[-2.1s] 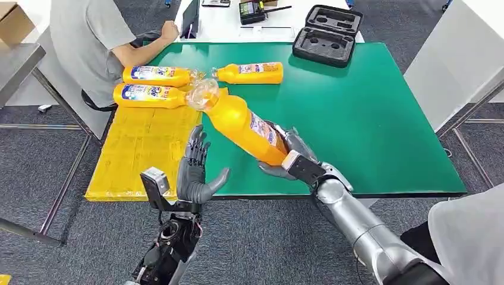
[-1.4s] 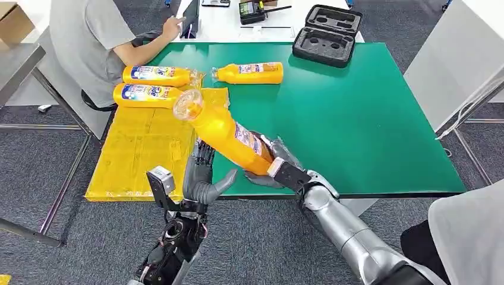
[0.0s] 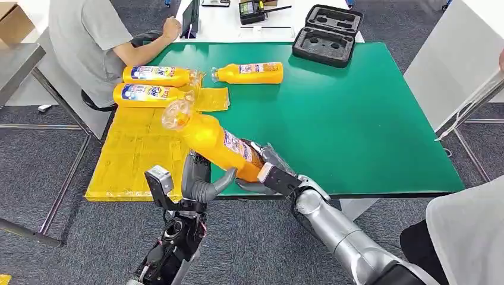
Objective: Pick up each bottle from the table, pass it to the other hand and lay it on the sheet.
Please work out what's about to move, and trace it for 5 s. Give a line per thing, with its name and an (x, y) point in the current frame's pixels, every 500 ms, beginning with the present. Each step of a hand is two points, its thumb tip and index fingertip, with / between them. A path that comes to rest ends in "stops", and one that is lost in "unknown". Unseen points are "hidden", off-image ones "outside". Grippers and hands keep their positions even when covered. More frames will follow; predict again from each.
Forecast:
orange detergent bottle: (218, 145) (217, 146) (218, 146) (218, 146) (217, 143) (217, 141) (218, 138) (207, 130) (180, 120) (184, 128) (175, 126)
left robot hand: (234, 169)/(198, 137) (232, 167)/(198, 137) (230, 166)/(198, 137) (228, 165)/(197, 137) (226, 162)/(195, 135) (225, 158)/(194, 131) (228, 156)/(194, 129) (218, 146)/(181, 124) (194, 139)/(154, 116) (198, 143)/(166, 112) (187, 141)/(170, 110)
right robot hand: (236, 181)/(243, 140) (235, 182)/(242, 142) (233, 186)/(238, 139) (232, 190)/(234, 136) (235, 184)/(234, 136) (239, 178)/(235, 136) (248, 168)/(240, 136) (254, 163)/(247, 132) (272, 163)/(265, 133) (280, 168)/(273, 139) (280, 169)/(272, 142)
seated person's right hand: (174, 20)/(180, 23) (180, 17)/(190, 17) (179, 17)/(187, 18) (178, 17)/(185, 19) (174, 17)/(182, 20) (172, 20)/(181, 23) (169, 19)/(176, 23) (174, 20)/(184, 20) (165, 18)/(171, 21) stops
operator's right hand: (502, 55)/(501, 66) (502, 61)/(499, 76) outside outside outside outside outside outside outside (501, 38)/(497, 55) (500, 37)/(494, 53)

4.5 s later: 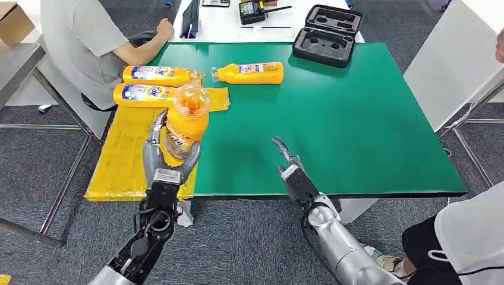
orange detergent bottle: (184, 128) (175, 126) (165, 124) (160, 131) (155, 140) (153, 148) (151, 154) (152, 150) stops
white handheld controller: hidden hidden (432, 186) (385, 205) (373, 216) (366, 217) (377, 216) (461, 203) hidden hidden hidden
left robot hand: (198, 143)/(166, 112) (187, 141)/(170, 110) (177, 139)/(173, 108) (172, 144)/(172, 113) (166, 153)/(170, 124) (165, 160)/(171, 131) (163, 166)/(172, 136) (161, 167)/(172, 134) (175, 164)/(170, 125) (179, 162)/(168, 122) (182, 162)/(148, 125)
right robot hand: (280, 168)/(273, 139) (280, 169)/(272, 142) (280, 171)/(272, 145) (280, 176)/(269, 150) (278, 180)/(267, 154) (275, 184)/(261, 154) (272, 187)/(257, 155) (272, 187)/(257, 155) (272, 195)/(259, 161) (272, 197)/(259, 162) (281, 196)/(269, 156)
seated person's right hand: (165, 20)/(171, 24) (165, 20)/(172, 24) (166, 20)/(172, 24) (166, 20)/(172, 24) (165, 20)/(171, 24) (165, 20)/(171, 24) (165, 20)/(171, 24) (165, 20)/(172, 24) (170, 19)/(179, 19) (172, 20)/(183, 20) (207, 51)/(217, 49)
operator's left hand with red bracelet: outside outside (429, 143)/(398, 150) (380, 162)/(356, 173) (369, 173)/(346, 185) (364, 171)/(342, 181) (376, 166)/(353, 175) (455, 156)/(425, 162) outside outside outside

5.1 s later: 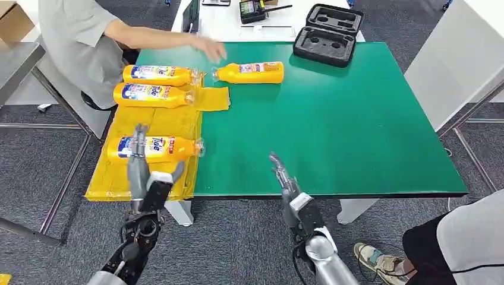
orange detergent bottle: (152, 149) (152, 149) (152, 149) (150, 143) (145, 129) (143, 120) stops
orange detergent bottle: (250, 73) (254, 106) (258, 160) (259, 169) stops
left robot hand: (183, 161)/(143, 126) (200, 181)/(158, 134) (206, 190)/(165, 137) (211, 188)/(170, 136) (218, 185)/(177, 133) (223, 180)/(182, 126) (226, 174)/(184, 119) (226, 171)/(183, 115) stops
right robot hand: (283, 195)/(272, 154) (314, 194)/(321, 141) (323, 198)/(339, 146) (316, 189)/(340, 144) (294, 170)/(325, 122) (283, 163)/(307, 116) (271, 166)/(284, 118) (258, 171)/(265, 122) (252, 176)/(256, 129) (249, 181)/(250, 137) (252, 184)/(252, 141)
seated person's right hand: (216, 59)/(226, 57) (224, 95)/(220, 109) (222, 140)/(217, 157) (207, 141)/(202, 161) (165, 121)/(160, 139) (146, 83)/(146, 97) (144, 46)/(148, 56) (143, 30)/(149, 36) stops
seated person's left hand: outside (146, 39)/(153, 36) (143, 48)/(152, 47) (143, 48)/(152, 47) (143, 48)/(153, 47) (142, 42)/(150, 38) outside outside outside outside outside

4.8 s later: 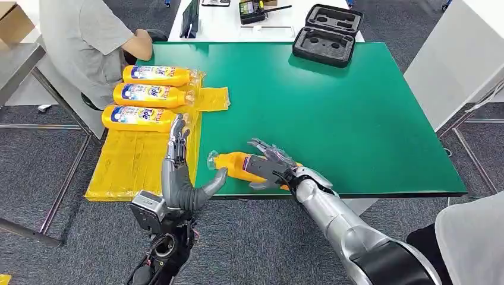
orange detergent bottle: (258, 170) (259, 169) (261, 168) (260, 170) (260, 172) (270, 165) (280, 157) stops
right robot hand: (250, 184)/(250, 141) (255, 184)/(255, 142) (258, 184)/(257, 142) (259, 181)/(260, 145) (260, 177)/(263, 148) (266, 174)/(272, 144) (272, 171)/(280, 139) (277, 171)/(284, 136) (287, 172)/(295, 136) (296, 175)/(303, 142) (298, 174)/(304, 145)
operator's right hand: outside outside outside outside (496, 33)/(480, 57) (499, 30)/(487, 48) (502, 27)/(494, 39) outside outside outside outside

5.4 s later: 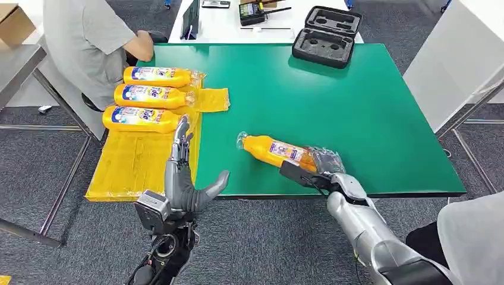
orange detergent bottle: (283, 154) (283, 155) (282, 155) (275, 157) (259, 162) (242, 167) (238, 168) (242, 166) (241, 166) (208, 152) (196, 146)
left robot hand: (228, 172)/(186, 116) (229, 172)/(191, 119) (231, 173)/(196, 123) (233, 174)/(200, 129) (236, 176)/(204, 139) (240, 177)/(208, 149) (243, 177)/(212, 154) (247, 176)/(215, 154) (248, 177)/(216, 155) (221, 165)/(182, 142) (211, 160)/(186, 133)
right robot hand: (300, 173)/(306, 148) (293, 180)/(303, 153) (287, 187)/(301, 158) (278, 192)/(294, 161) (266, 196)/(280, 163) (254, 200)/(266, 165) (251, 202)/(260, 161) (253, 203)/(260, 154) (250, 205)/(257, 154) (249, 201)/(259, 153) (249, 200)/(261, 152)

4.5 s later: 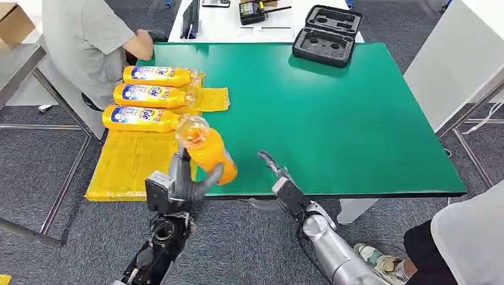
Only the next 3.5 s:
orange detergent bottle: (208, 152) (196, 146) (185, 140) (171, 139) (156, 141) (138, 145) (141, 149) (150, 154)
white handheld controller: hidden hidden hidden (476, 197) (451, 222) (441, 211) (428, 214) (414, 224)
left robot hand: (221, 165)/(182, 142) (211, 160)/(186, 133) (201, 155)/(190, 124) (188, 154)/(189, 119) (172, 156)/(181, 125) (155, 158)/(164, 131) (156, 160)/(166, 135) (161, 162)/(173, 139)
right robot hand: (249, 201)/(259, 153) (249, 200)/(261, 152) (249, 198)/(262, 150) (249, 198)/(264, 150) (245, 198)/(258, 151) (241, 198)/(254, 152) (239, 199)/(250, 153) (237, 201)/(247, 154)
operator's left hand with red bracelet: outside outside outside (465, 150)/(430, 178) (417, 162)/(385, 194) (415, 158)/(388, 178) (405, 165)/(381, 182) (390, 176)/(367, 193)

